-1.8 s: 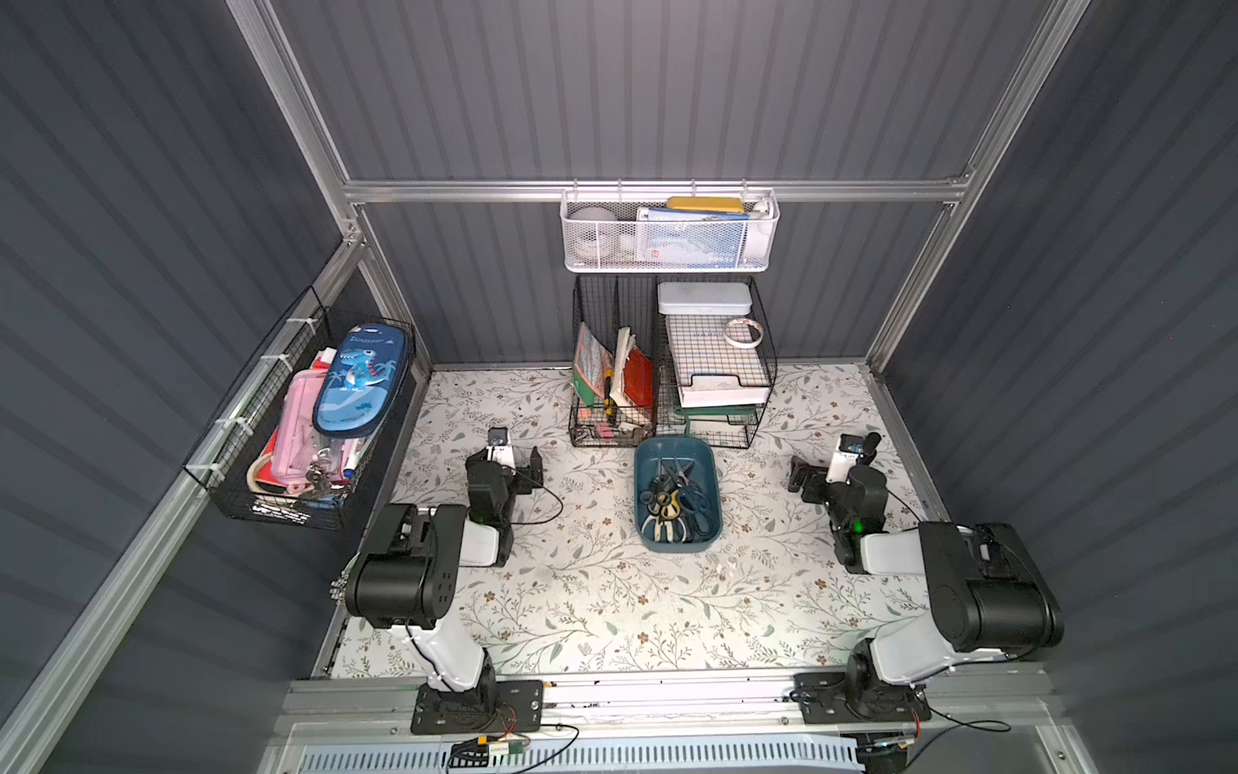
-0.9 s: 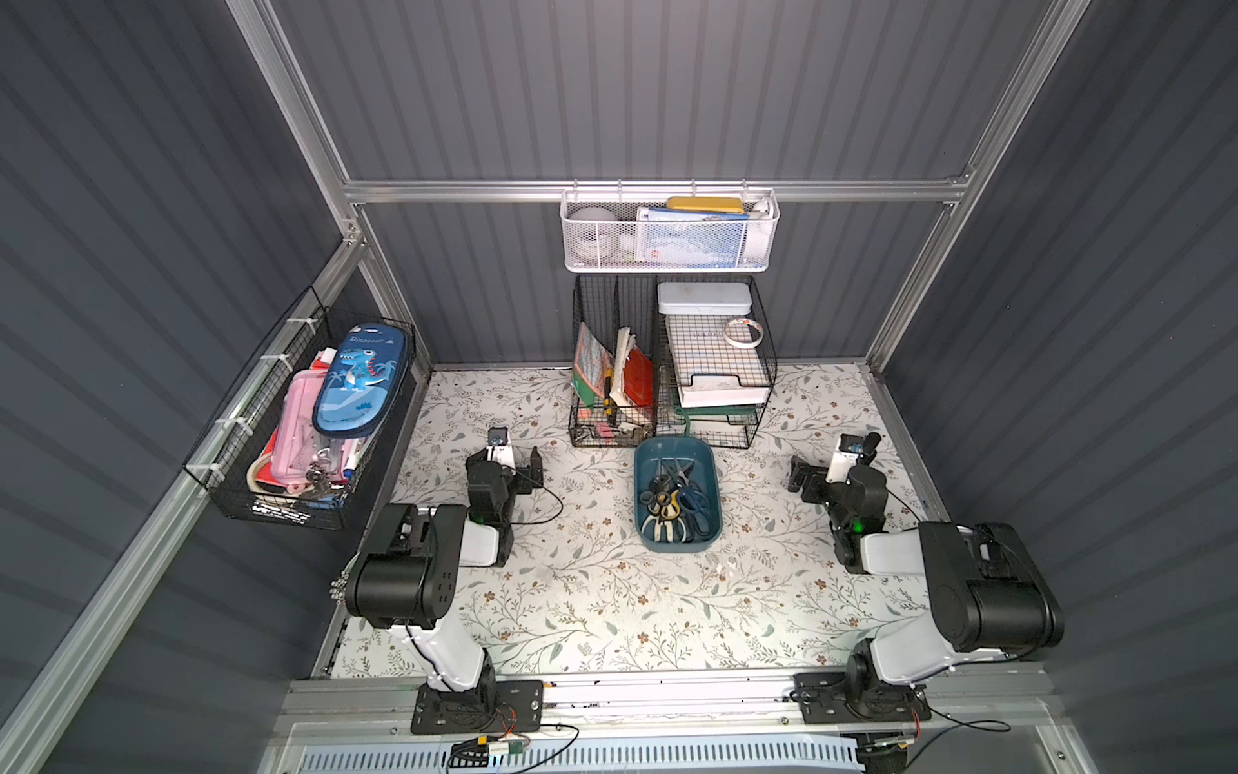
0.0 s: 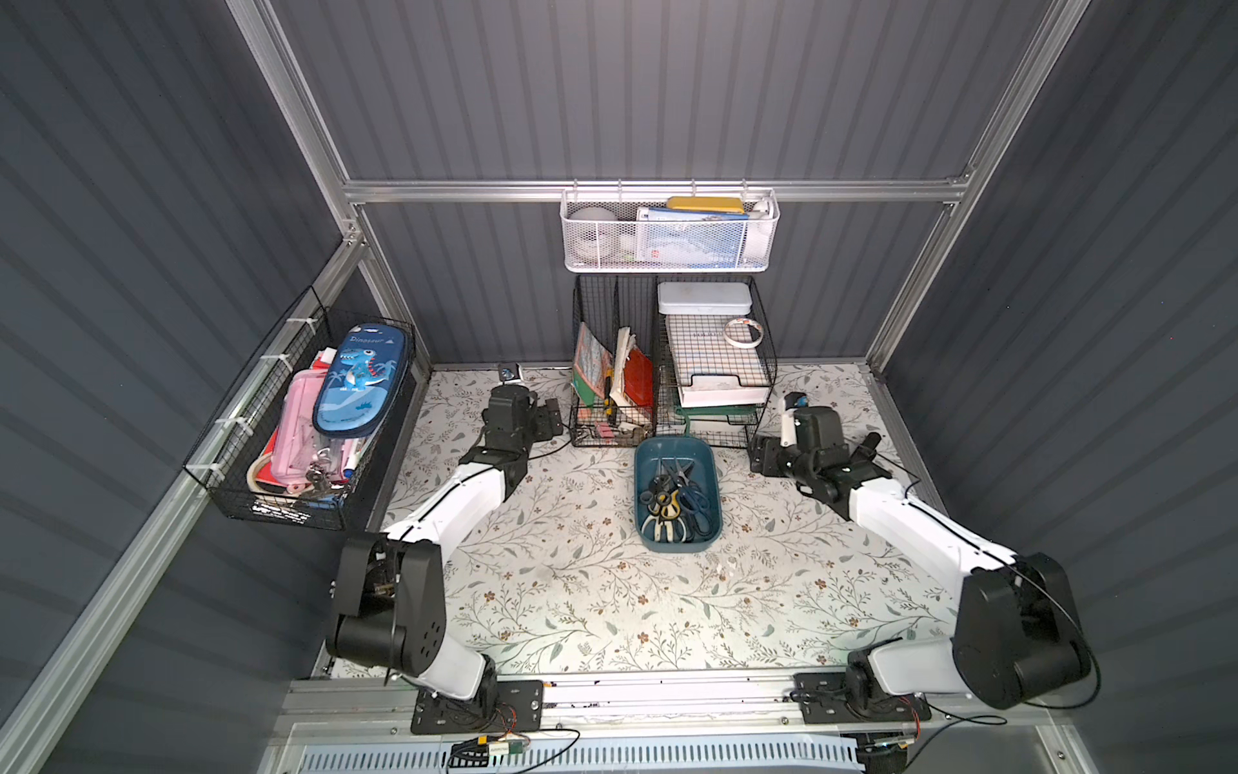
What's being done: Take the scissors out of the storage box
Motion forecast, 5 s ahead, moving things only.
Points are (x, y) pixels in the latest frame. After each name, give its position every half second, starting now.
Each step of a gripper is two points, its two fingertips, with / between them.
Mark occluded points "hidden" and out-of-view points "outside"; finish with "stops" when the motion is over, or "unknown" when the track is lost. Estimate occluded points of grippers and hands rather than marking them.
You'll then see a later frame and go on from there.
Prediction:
blue-handled scissors: (671, 491) (671, 491) (671, 491) (671, 491) (671, 491) (671, 490) (714, 499) (763, 509) (760, 516) stops
left gripper: (553, 401)/(561, 416) (604, 443)/(604, 459) (627, 455)/(625, 470) (627, 457)/(625, 472) (625, 457)/(623, 472) (626, 453)/(625, 469) (628, 454)/(626, 470) (630, 456)/(628, 472) (631, 457)/(629, 472) (633, 458)/(630, 473) (643, 459)/(637, 472)
right gripper: (756, 441)/(752, 464) (706, 470)/(706, 488) (671, 472)/(673, 490) (662, 487)/(668, 502) (662, 495)/(666, 503) (663, 494)/(667, 501) (706, 501)/(709, 509) (756, 510)/(758, 517) (751, 515)/(753, 522) (745, 516)/(747, 526) (745, 506)/(747, 523)

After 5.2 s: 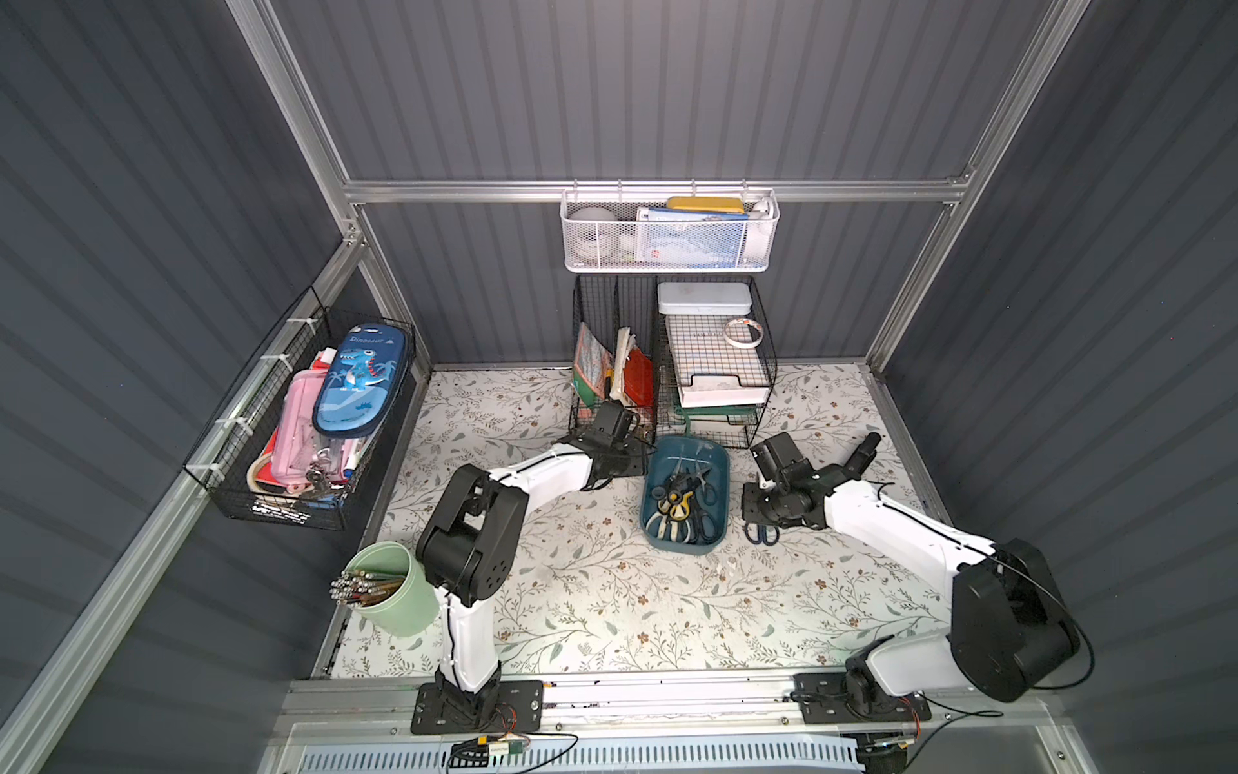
teal storage box: (685, 493) (687, 493) (684, 494) (656, 499) (574, 487) (549, 475) (540, 459) stops
black-handled scissors: (685, 493) (687, 493) (684, 494) (656, 499) (574, 487) (550, 475) (542, 461) stops
yellow-handled scissors: (677, 501) (679, 501) (676, 502) (649, 505) (568, 494) (545, 482) (538, 467) stops
small black scissors: (677, 484) (679, 484) (677, 485) (650, 490) (565, 479) (540, 468) (533, 453) stops
cream-handled scissors: (671, 519) (671, 519) (669, 520) (642, 525) (566, 514) (544, 500) (538, 482) stops
left gripper: (650, 459)/(642, 470) (650, 460)/(644, 471) (652, 470)/(645, 478) (630, 481)/(623, 487) (542, 475)/(534, 480) (516, 464)/(508, 470) (510, 448)/(502, 454) (513, 443)/(504, 450) (521, 440)/(511, 448) (523, 431)/(513, 439) (530, 421)/(520, 433)
right gripper: (745, 499)/(747, 519) (743, 499)/(745, 519) (742, 499)/(744, 519) (736, 498)/(737, 518) (710, 492)/(712, 513) (696, 491)/(700, 512) (688, 493)/(693, 515) stops

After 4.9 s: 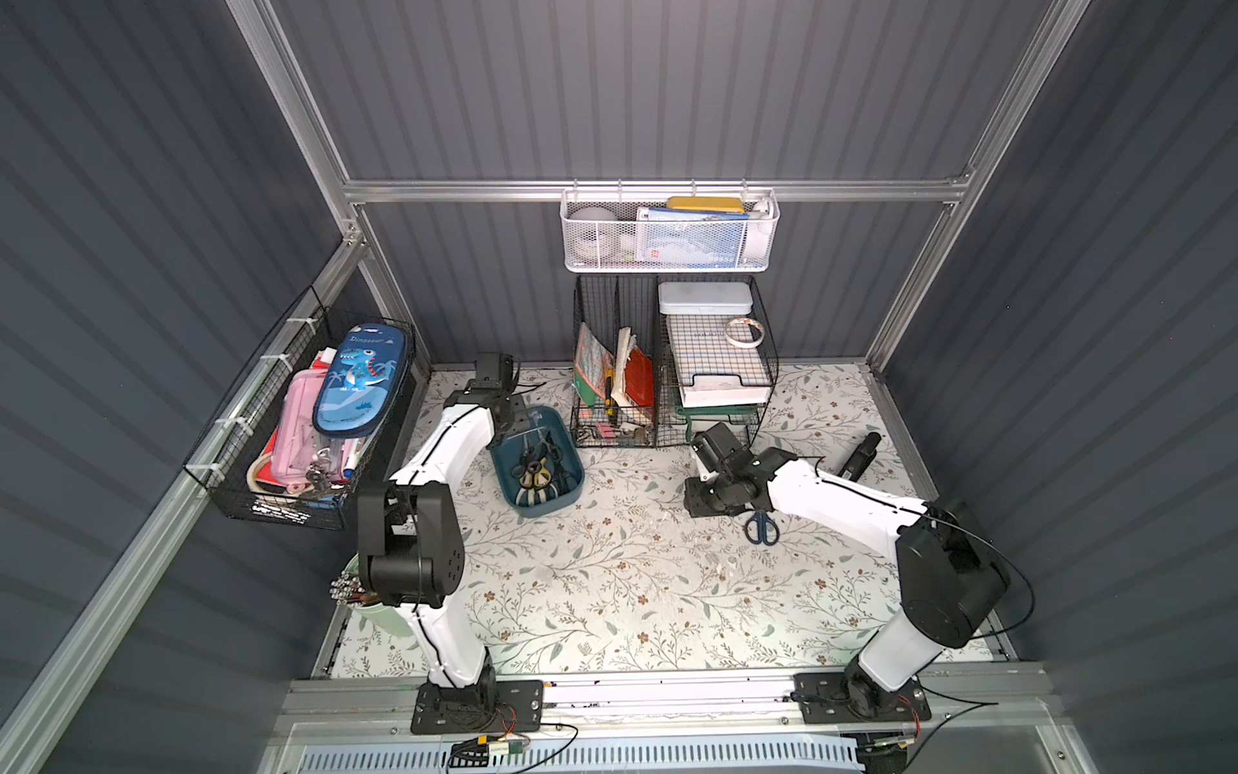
black-handled scissors: (540, 462) (540, 462) (540, 462) (540, 462) (539, 460) (538, 455) (553, 437) (620, 445) (641, 447) (646, 451) (684, 492)
left gripper: (528, 416)/(518, 428) (544, 455)/(530, 466) (544, 458)/(532, 467) (539, 457)/(532, 464) (538, 455)/(532, 461) (538, 452)/(532, 458) (555, 439)/(551, 447) (619, 456)/(617, 463) (637, 457)/(635, 464) stops
right gripper: (685, 493)/(691, 515) (681, 493)/(687, 515) (681, 494)/(687, 515) (681, 495)/(687, 517) (679, 492)/(685, 513) (676, 486)/(682, 507) (663, 468)/(669, 488) (653, 450)/(658, 469) (645, 449)/(649, 466) (644, 460)/(646, 468) (687, 500)/(689, 508)

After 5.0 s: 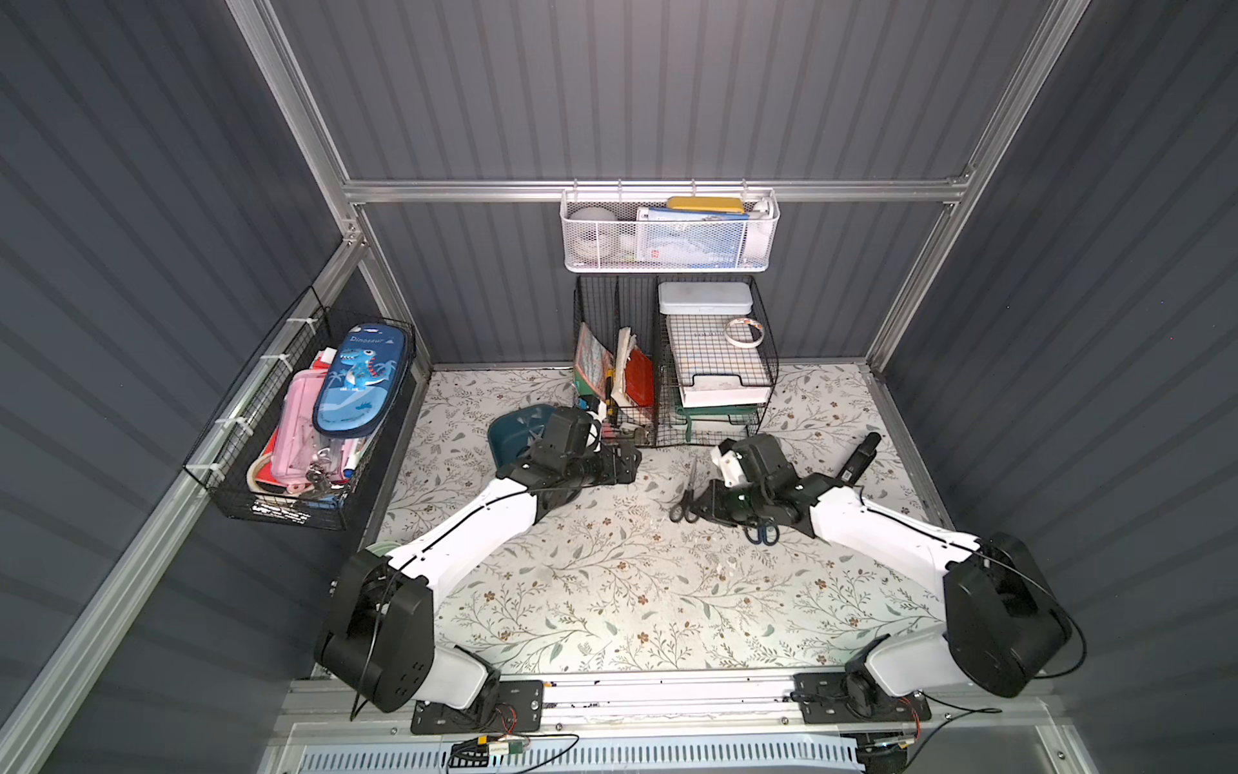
black-handled scissors: (687, 495) (720, 524) stops
yellow-handled scissors: hidden hidden hidden hidden (540, 464) (540, 464) (540, 464) (541, 463) (549, 447) (568, 429) (583, 428)
left gripper: (638, 453)/(634, 474) (623, 453)/(619, 474) (616, 453)/(612, 474) (593, 451)/(589, 471) (556, 459)/(547, 476) (550, 464)/(541, 476) (549, 466)/(542, 474) (548, 465)/(542, 472) (551, 454)/(546, 461) (566, 446)/(563, 454) (579, 447)/(577, 455)
right gripper: (691, 503)/(693, 511) (725, 528)/(727, 536) (720, 524)/(726, 535) (723, 512)/(731, 528) (692, 503)/(699, 518) (683, 499)/(692, 515) (680, 500)/(689, 515) (677, 501)/(687, 515) (652, 482)/(661, 497) (602, 460)/(611, 476) (587, 452)/(593, 466)

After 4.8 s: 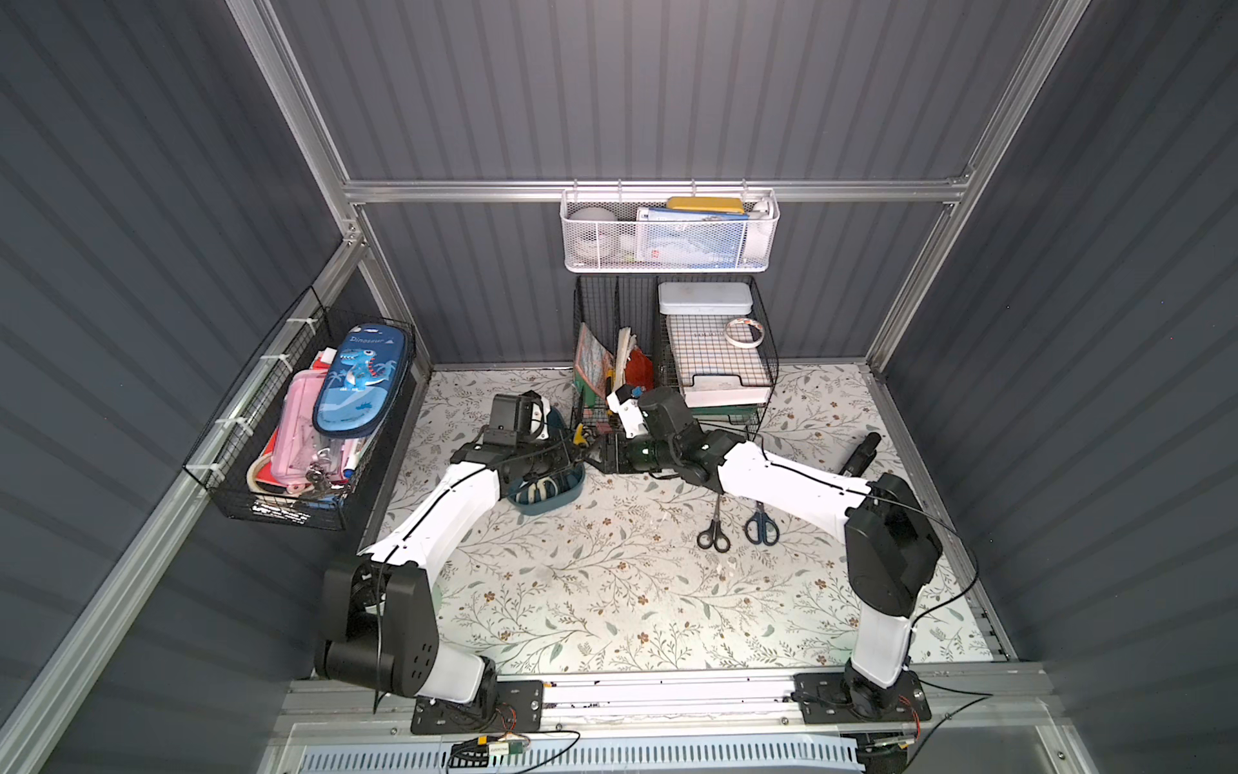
yellow-handled scissors: (580, 428) (586, 430) (591, 446) (607, 467) (633, 492) (653, 510) (663, 519) stops
left gripper: (576, 447)/(575, 455) (582, 447)/(580, 455) (580, 444)/(578, 460) (577, 434)/(575, 454) (570, 428)/(567, 449) (566, 440)/(561, 461) (567, 445)/(561, 464) (567, 445)/(560, 464) (555, 449)/(546, 466) (540, 447)/(529, 461) (538, 446)/(527, 459)
right gripper: (586, 451)/(594, 468) (588, 453)/(592, 462) (597, 462)/(599, 470) (615, 477)/(617, 485) (641, 502)/(643, 510) (662, 520)/(664, 527) (672, 530)/(674, 538) (674, 533)/(680, 544) (675, 510)/(683, 525) (663, 502)/(671, 517) (656, 502)/(664, 518)

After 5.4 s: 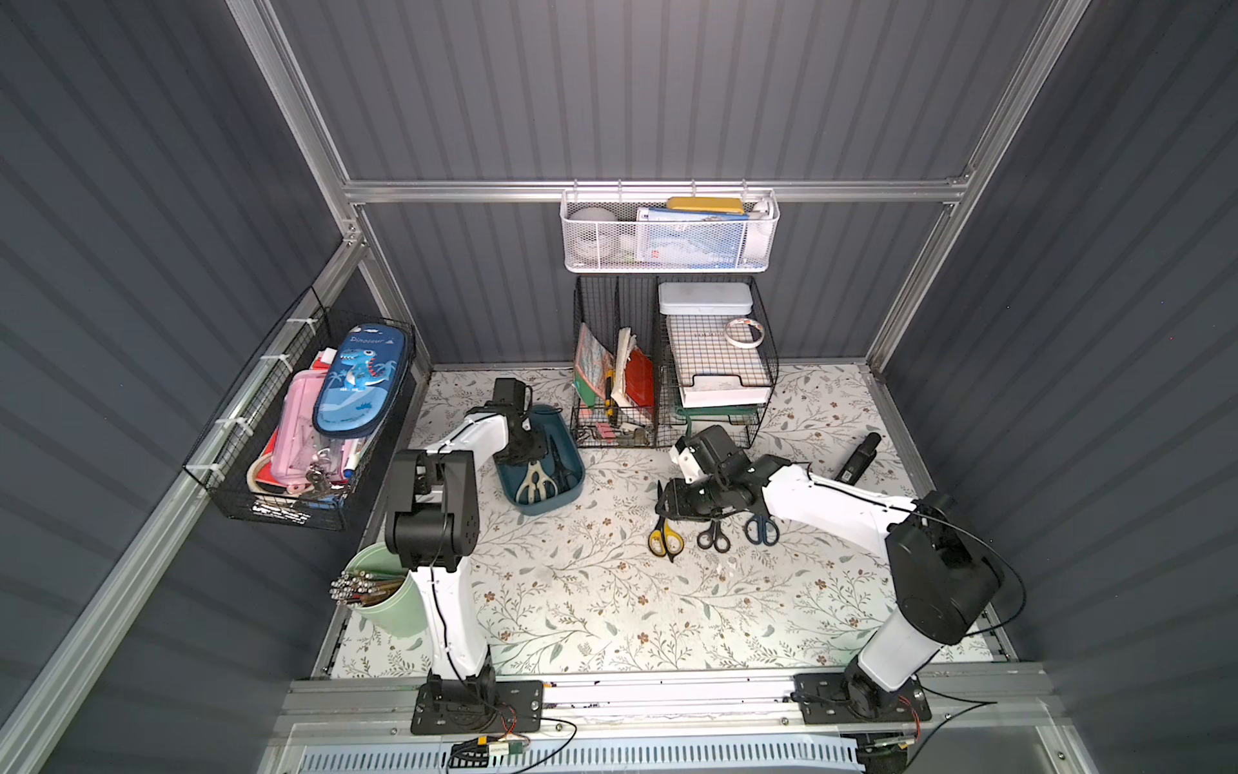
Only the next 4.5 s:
small black scissors: (530, 451) (530, 451) (530, 445) (562, 446) (589, 447) (602, 447) (608, 449) (617, 464) (621, 499) (622, 528)
left gripper: (540, 447)/(530, 459) (537, 452)/(530, 459) (533, 445)/(527, 451) (564, 449)/(560, 457) (591, 451)/(587, 459) (604, 451)/(600, 459) (607, 449)/(604, 462) (598, 441)/(594, 461) (581, 437)/(576, 459) (571, 439)/(565, 461)
right gripper: (654, 501)/(662, 517) (652, 501)/(660, 517) (643, 486)/(650, 501) (625, 438)/(633, 455) (608, 426)/(614, 444) (603, 426)/(609, 441) (608, 429)/(612, 440) (615, 444)/(617, 452) (616, 479)/(619, 485) (615, 509)/(619, 514)

